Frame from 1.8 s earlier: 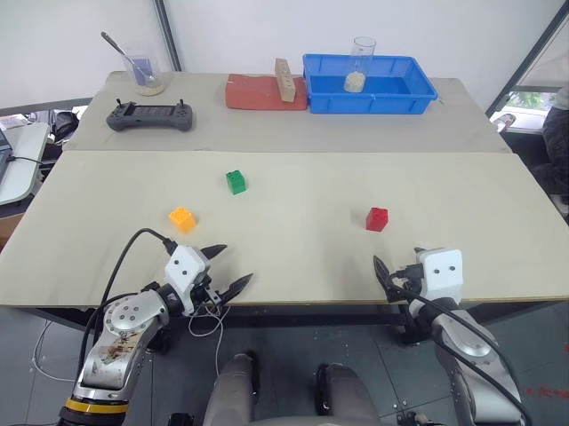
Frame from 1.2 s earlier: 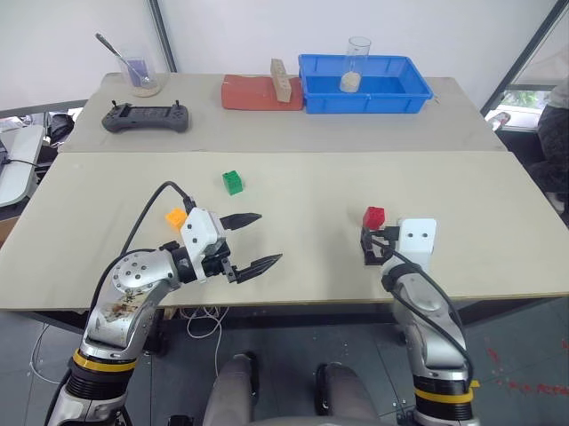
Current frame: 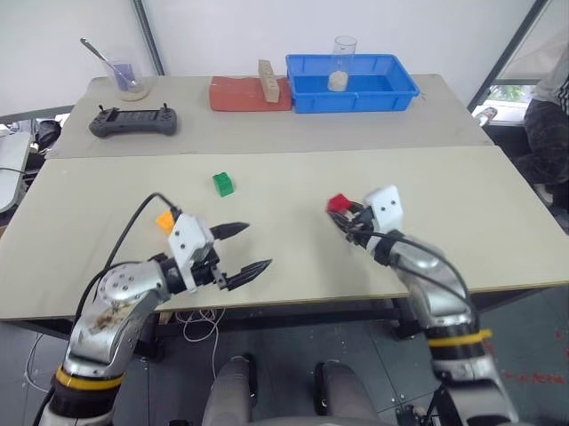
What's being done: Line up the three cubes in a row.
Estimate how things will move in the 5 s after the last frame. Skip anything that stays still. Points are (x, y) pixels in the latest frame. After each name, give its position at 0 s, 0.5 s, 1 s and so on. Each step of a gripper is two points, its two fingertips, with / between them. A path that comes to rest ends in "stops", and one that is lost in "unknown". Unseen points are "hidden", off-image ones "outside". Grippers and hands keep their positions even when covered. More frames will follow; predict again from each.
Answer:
red cube: (339, 205) (318, 215) (315, 231) (312, 247) stops
green cube: (223, 184) (225, 183) (227, 183) (229, 183) hidden hidden hidden hidden (252, 170) (264, 196) (279, 229)
yellow cube: (169, 223) (171, 223) (173, 223) (175, 223) (179, 220) (181, 218) stops
left gripper: (250, 225)/(272, 259) (226, 239)/(253, 268) (207, 240)/(237, 264) (188, 241)/(222, 260) (188, 217)/(226, 225) (206, 197)/(244, 200) (222, 180)/(257, 180) (229, 181)/(249, 180) (240, 177)/(256, 177) (256, 198)/(267, 203) (272, 225)/(278, 238)
right gripper: (327, 211)/(344, 201) (315, 221)/(328, 203) (320, 233)/(330, 207) (325, 245)/(332, 211) (317, 233)/(331, 197) (315, 223)/(336, 188) (312, 214)/(340, 179) (309, 207)/(338, 172) (313, 212)/(341, 178) (320, 226)/(344, 191) (326, 241)/(347, 205)

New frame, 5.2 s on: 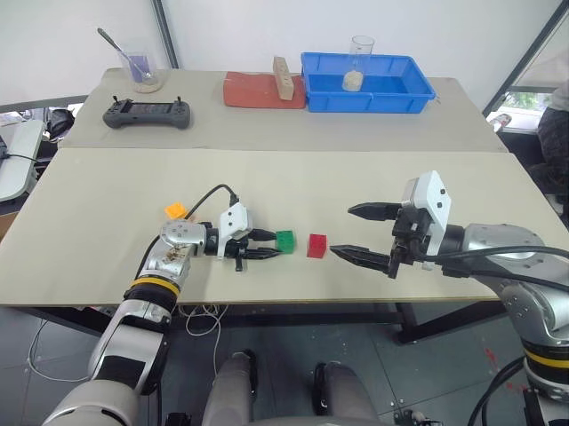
green cube: (284, 241) (292, 247) (292, 246) (293, 245) (294, 245) (294, 245) (296, 245) (293, 245) stops
yellow cube: (179, 214) (180, 213) (180, 213) (181, 213) (183, 213) (183, 213) (184, 207) (252, 207) (266, 235) (269, 241) (261, 242)
left gripper: (278, 236)/(282, 252) (285, 241)/(289, 256) (289, 233)/(292, 267) (228, 231)/(249, 247) (155, 229)/(197, 225) (170, 214)/(203, 212) (179, 211)/(195, 208) (243, 207)/(256, 218) (258, 229)/(265, 246) (262, 234)/(267, 252) (255, 236)/(260, 256)
right gripper: (329, 248)/(348, 210) (330, 247)/(349, 209) (329, 246)/(348, 209) (323, 243)/(340, 206) (316, 240)/(332, 202) (316, 238)/(331, 199) (318, 233)/(335, 196) (326, 238)/(343, 200) (330, 240)/(347, 202) (333, 243)/(351, 206) (333, 242)/(351, 205)

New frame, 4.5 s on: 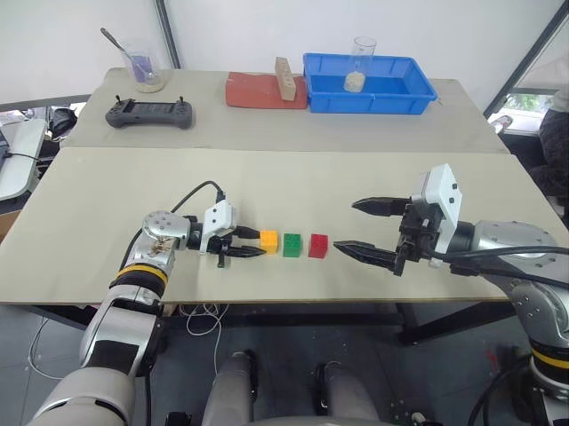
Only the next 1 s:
left gripper: (262, 234)/(267, 252) (255, 236)/(260, 256) (235, 228)/(236, 263)

